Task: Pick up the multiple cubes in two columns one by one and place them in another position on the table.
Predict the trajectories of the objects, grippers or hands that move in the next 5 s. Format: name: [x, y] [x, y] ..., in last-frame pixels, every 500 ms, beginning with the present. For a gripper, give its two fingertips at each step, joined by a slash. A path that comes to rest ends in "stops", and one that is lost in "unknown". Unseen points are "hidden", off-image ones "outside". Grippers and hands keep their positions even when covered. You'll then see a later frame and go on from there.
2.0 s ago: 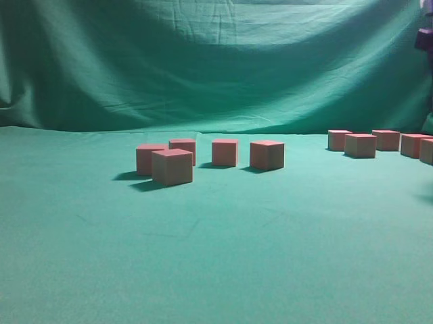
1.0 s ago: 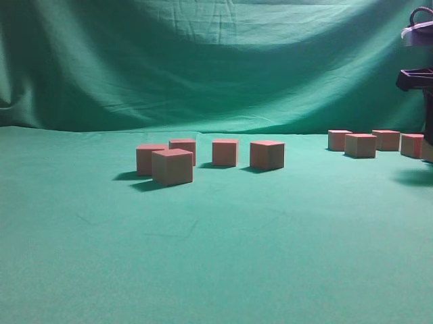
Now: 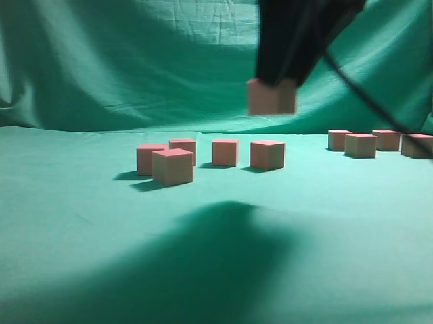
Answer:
pink cube: [271, 97] [245, 126] [219, 156] [205, 173] stops
pink cube: [360, 145] [360, 145] [360, 145] [360, 145] [360, 145] [360, 145] [360, 145] [360, 141] [351, 82] [320, 33] [243, 102]
black robot gripper: [269, 86]/[294, 86] [242, 118]/[267, 114] [216, 150]/[239, 142] [195, 140]/[229, 131] [242, 75]/[292, 67] [335, 69]/[385, 62] [348, 125]/[393, 119] [344, 146]/[378, 140] [339, 89]/[365, 87] [306, 38]/[336, 41] [222, 110]/[265, 117]

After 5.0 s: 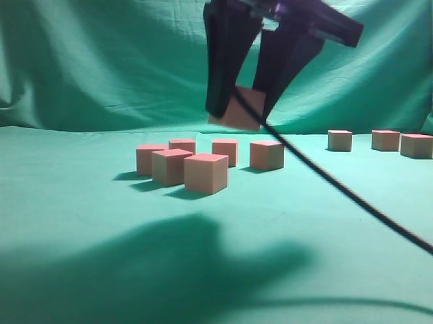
pink cube: [237, 108] [256, 150] [255, 176] [256, 181] stops
pink cube: [417, 146] [417, 146] [417, 146] [417, 146] [417, 146] [417, 146] [417, 146] [416, 142] [405, 51] [359, 30] [240, 101]
black robot gripper: [215, 116]/[259, 123] [234, 166]/[277, 162] [235, 188]/[277, 185] [229, 121]/[290, 118] outside [406, 72]/[432, 67] [399, 121]/[432, 118] [407, 147]/[432, 143] [393, 54]/[424, 55] [347, 34]/[382, 39] [228, 109]/[269, 109]

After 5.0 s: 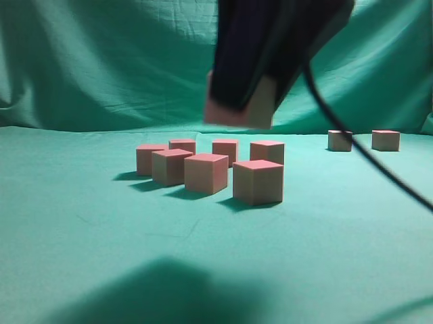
pink cube: [240, 101] [251, 162] [256, 186] [260, 199] stops
pink cube: [340, 140] [340, 140] [340, 140] [340, 140] [340, 140] [340, 140] [340, 140] [340, 140] [337, 128] [324, 78] [311, 28]
black robot gripper: [228, 109]/[269, 109] [240, 173]/[276, 162] [245, 199]/[283, 185] [243, 208]/[288, 194] [229, 99]/[289, 93] [319, 28]/[379, 23] [336, 56]/[389, 52] [327, 102]/[371, 100] [319, 138]/[358, 137] outside outside

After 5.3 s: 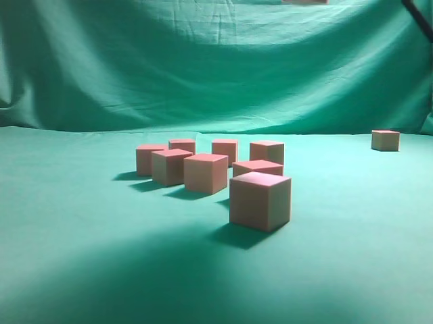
pink cube: [304, 0] [237, 88] [170, 177] [168, 199] [170, 205] stops
pink cube: [386, 140] [386, 140] [386, 140] [386, 140] [386, 140] [386, 140] [386, 140] [386, 140] [386, 140] [386, 140] [381, 118]
black robot gripper: outside outside [135, 194]/[177, 173] [135, 220]/[175, 193] [102, 137]/[162, 122] [181, 56]/[247, 50] [330, 36]/[384, 32] [362, 80]/[413, 76] [365, 123]/[413, 121] [370, 142]/[411, 142] [370, 126]/[395, 127]

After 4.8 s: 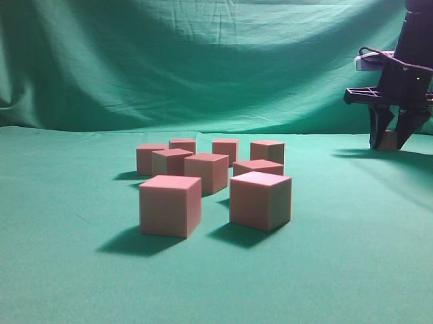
pink cube: [386, 140] [372, 69] [339, 21] [242, 44] [144, 67] [94, 98] [102, 139] [108, 174] [109, 184] [109, 194] [109, 200]
black robot gripper: [374, 149]/[398, 149] [361, 78]/[387, 79] [328, 30]/[356, 31] [226, 56]/[264, 58] [125, 81]/[171, 84] [72, 115]/[124, 116] [79, 158]/[134, 154] [82, 191]/[142, 184] [66, 185]/[139, 180] [49, 179]/[137, 175] [39, 176]/[136, 173]

